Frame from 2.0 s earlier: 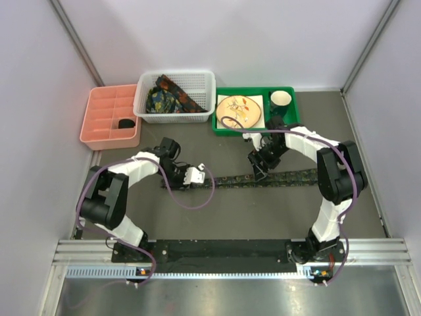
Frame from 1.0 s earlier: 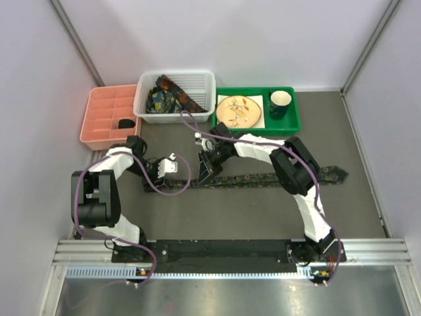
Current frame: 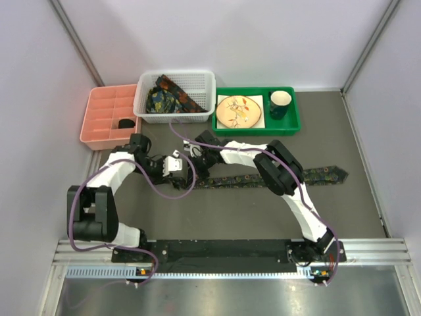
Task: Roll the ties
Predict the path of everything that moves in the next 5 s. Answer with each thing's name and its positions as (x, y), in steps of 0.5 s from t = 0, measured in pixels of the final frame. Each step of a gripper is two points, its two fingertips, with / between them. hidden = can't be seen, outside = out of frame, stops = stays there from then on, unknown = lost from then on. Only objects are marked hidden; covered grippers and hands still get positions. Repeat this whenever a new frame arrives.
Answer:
robot's left gripper: (172, 179)/(172, 183) (189, 177)/(189, 180) (189, 177)/(189, 181) (194, 176)/(194, 181) (197, 178)/(197, 183) (190, 174)/(190, 188) (194, 183)/(194, 189) (196, 181)/(196, 187) (199, 180)/(198, 186) (201, 179)/(200, 185) (201, 175)/(201, 189)
robot's right gripper: (186, 188)/(186, 188) (199, 184)/(200, 184) (200, 180)/(204, 181) (195, 177)/(200, 179) (197, 181)/(197, 181) (199, 182)/(199, 182) (201, 184)/(201, 184) (201, 183)/(203, 184) (206, 176)/(209, 179) (199, 180)/(203, 182) (202, 181)/(202, 181)

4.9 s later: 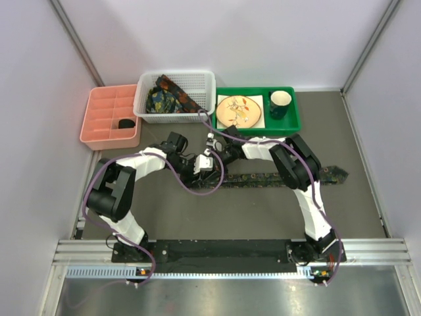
robot's left gripper: (201, 177)/(201, 188) (204, 168)/(204, 188) (206, 179)/(205, 186) (206, 178)/(204, 191) (196, 174)/(196, 189) (195, 176)/(194, 190) (194, 175)/(194, 184) (204, 176)/(204, 182) (210, 178)/(209, 184) stops
robot's right gripper: (202, 181)/(202, 181) (203, 184)/(203, 184) (204, 181)/(204, 181) (206, 183)/(206, 183) (208, 183)/(208, 183) (209, 182)/(209, 182) (210, 183)/(210, 183) (211, 183)/(211, 183) (211, 182)/(211, 182) (214, 179)/(216, 180) (211, 178)/(214, 180)

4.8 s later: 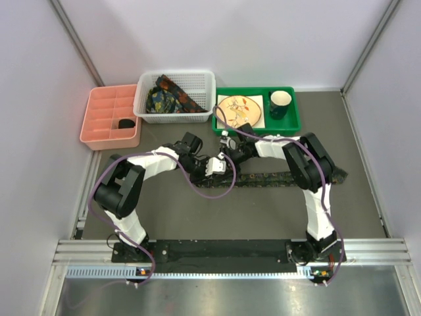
robot's left gripper: (209, 179)/(209, 185) (209, 178)/(208, 187) (215, 172)/(212, 191) (227, 174)/(224, 191) (220, 179)/(217, 196) (239, 178)/(235, 196) (244, 178)/(240, 196) (245, 180)/(240, 196) (246, 178)/(241, 195) (246, 176)/(243, 190) (245, 180)/(243, 186)

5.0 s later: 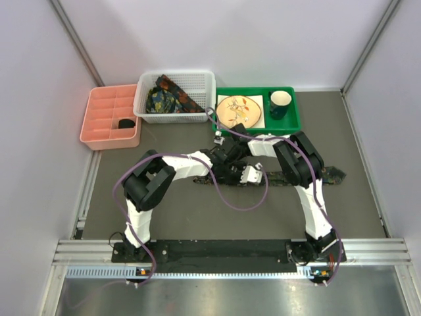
robot's left gripper: (245, 180)/(243, 186) (238, 178)/(234, 194) (227, 170)/(222, 192) (215, 177)/(209, 195) (207, 168)/(207, 190) (202, 172)/(201, 192) (207, 177)/(207, 185) (205, 181)/(205, 186) stops
robot's right gripper: (209, 178)/(209, 178) (207, 183)/(207, 183) (193, 174)/(193, 174) (203, 180)/(203, 180) (213, 183)/(213, 183) (214, 183)/(214, 183) (213, 181)/(213, 181) (229, 166)/(230, 166) (238, 176)/(239, 176) (221, 172)/(225, 174) (212, 180)/(214, 181)

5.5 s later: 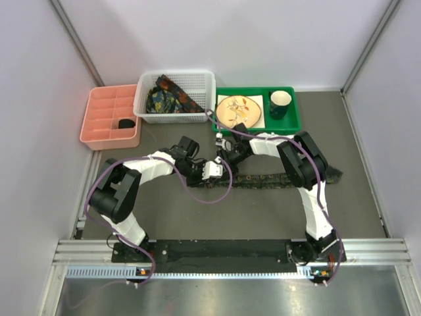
robot's left gripper: (205, 181)/(205, 187) (204, 174)/(204, 193) (205, 166)/(207, 184) (208, 175)/(208, 185) (202, 174)/(202, 190) (202, 177)/(202, 186) (216, 178)/(216, 184) (214, 182)/(214, 188) (214, 182)/(214, 188) (214, 181)/(214, 190) (204, 172)/(205, 189)
robot's right gripper: (212, 181)/(214, 182) (212, 181)/(212, 181) (213, 181)/(213, 181) (213, 180)/(213, 180) (215, 181)/(215, 181) (216, 182)/(216, 182) (216, 182)/(216, 182) (217, 183)/(217, 183) (221, 179)/(223, 180) (218, 183)/(218, 183) (223, 185)/(223, 185)

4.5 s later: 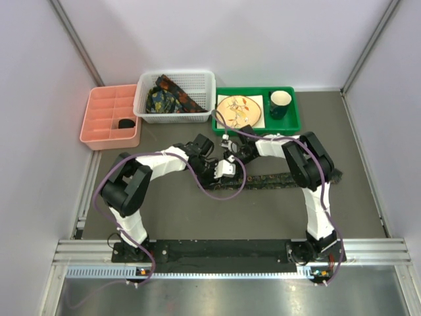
robot's left gripper: (214, 181)/(214, 190) (204, 172)/(205, 189) (212, 180)/(212, 189) (223, 179)/(223, 186) (223, 182)/(223, 188) (223, 184)/(223, 188) (223, 184)/(223, 189) (223, 184)/(223, 189) (223, 179)/(222, 193) (216, 169)/(217, 188) (226, 176)/(225, 193)
robot's right gripper: (218, 183)/(218, 183) (223, 185)/(223, 185) (224, 185)/(224, 185) (224, 185)/(224, 185) (225, 185)/(225, 185) (228, 177)/(231, 179) (226, 182)/(230, 184) stops

